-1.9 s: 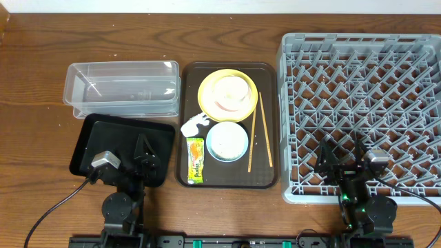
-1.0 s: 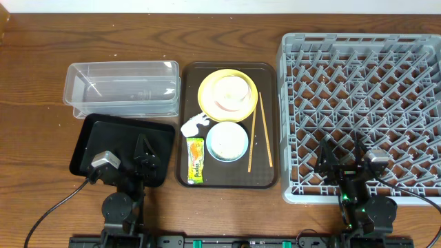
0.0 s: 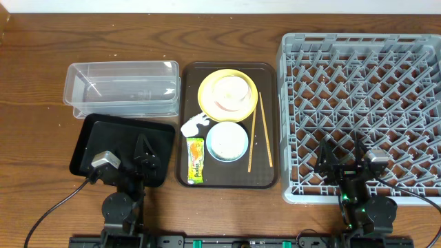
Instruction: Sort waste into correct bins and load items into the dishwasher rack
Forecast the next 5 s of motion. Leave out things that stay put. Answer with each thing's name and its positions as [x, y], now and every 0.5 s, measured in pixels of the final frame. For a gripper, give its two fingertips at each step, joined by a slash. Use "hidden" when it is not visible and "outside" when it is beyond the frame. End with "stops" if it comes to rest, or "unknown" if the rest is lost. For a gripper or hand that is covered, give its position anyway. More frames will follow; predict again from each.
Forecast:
robot's left gripper: [116, 147]/[142, 136] [116, 147]/[142, 136] [116, 147]/[142, 136] [116, 147]/[142, 136] [116, 147]/[142, 136] [116, 147]/[142, 136] [125, 145]/[152, 138] [134, 151]/[163, 146] [134, 147]/[167, 139] [165, 133]/[168, 133] [177, 126]/[190, 126]

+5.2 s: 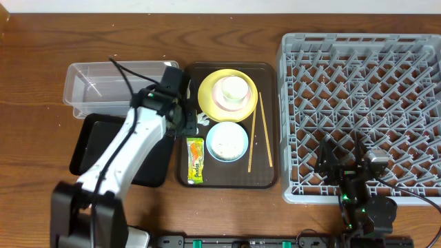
crumpled white napkin: [194, 125] [194, 125] hidden hidden hidden [183, 75] [157, 62] [158, 77] [165, 92] stops
robot's left gripper: [180, 129]/[192, 128] [184, 125]/[196, 125] [185, 125]/[198, 127] [185, 129]/[197, 131] [190, 124]/[191, 125] [174, 93]/[175, 93] [148, 81]/[149, 81] [150, 86]/[153, 86] [145, 96]/[153, 93] [134, 163]/[138, 161] [143, 182]/[150, 178]

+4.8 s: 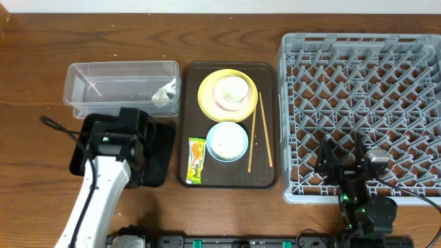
yellow-green snack wrapper: [196, 161] [196, 161] [196, 161] [196, 161] [196, 161] [196, 161] [196, 161] [196, 161] [196, 161] [196, 151] [169, 106]
robot's left gripper: [141, 175]/[144, 174] [144, 191]/[154, 184] [149, 194]/[150, 194] [158, 185]/[158, 185] [156, 177]/[161, 173] [155, 177]/[166, 172] [181, 168]/[195, 168] [187, 163]/[200, 163] [190, 165]/[197, 165] [194, 155]/[195, 155] [164, 111]/[165, 110]

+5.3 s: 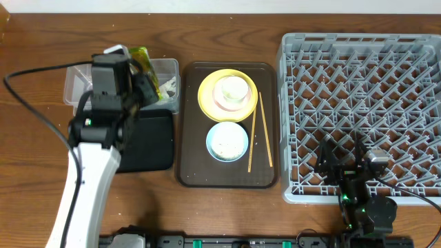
yellow-green snack wrapper: [145, 73] [150, 67] [152, 82] stops
robot's left gripper: [141, 80]/[142, 80] [143, 71]/[145, 70] [129, 71]/[143, 67] [132, 89]/[148, 84] [156, 143]/[172, 139] [190, 140]/[205, 141] [212, 150]/[227, 153] [212, 131]/[227, 134] [214, 128]/[229, 131] [225, 131]/[240, 135] [236, 147]/[250, 152]

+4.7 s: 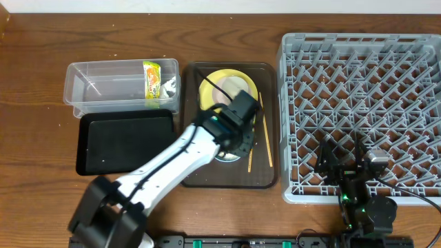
light blue bowl: [227, 141] [227, 141] [227, 141] [227, 141] hidden hidden [223, 140] [198, 136] [143, 127] [133, 125] [136, 124]
rice and food scraps: [227, 143] hidden hidden hidden hidden hidden hidden hidden [143, 131] [129, 132] [130, 138]
robot's left gripper: [235, 141]/[249, 146] [237, 147]/[250, 151] [245, 148]/[252, 150] [243, 146]/[250, 148] [243, 145]/[250, 148] [242, 145]/[249, 147] [242, 148]/[243, 148] [232, 137]/[233, 137] [160, 117]/[161, 116] [139, 112]/[139, 111] [136, 113]/[137, 113]

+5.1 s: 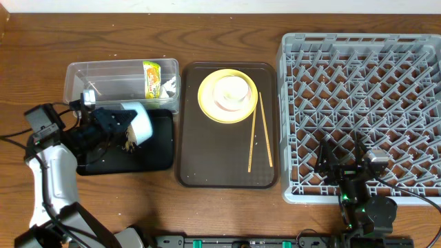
light blue bowl: [137, 123] [134, 121] [135, 121] [135, 121] [134, 122] [158, 132] [182, 143] [190, 152] [194, 160] stops
rice and food scraps: [130, 140] [125, 148] [127, 147] [127, 147] [127, 147] [127, 147] [127, 147] [125, 146] stops
robot's left gripper: [134, 113]/[134, 112] [125, 112]/[125, 111] [124, 111]/[124, 110] [124, 111]/[124, 111] [123, 112]/[123, 111] [133, 111]/[133, 111] [193, 131]/[194, 131] [212, 158]/[213, 158] [213, 160]/[214, 160] [209, 155]/[223, 156] [197, 133]/[219, 135]

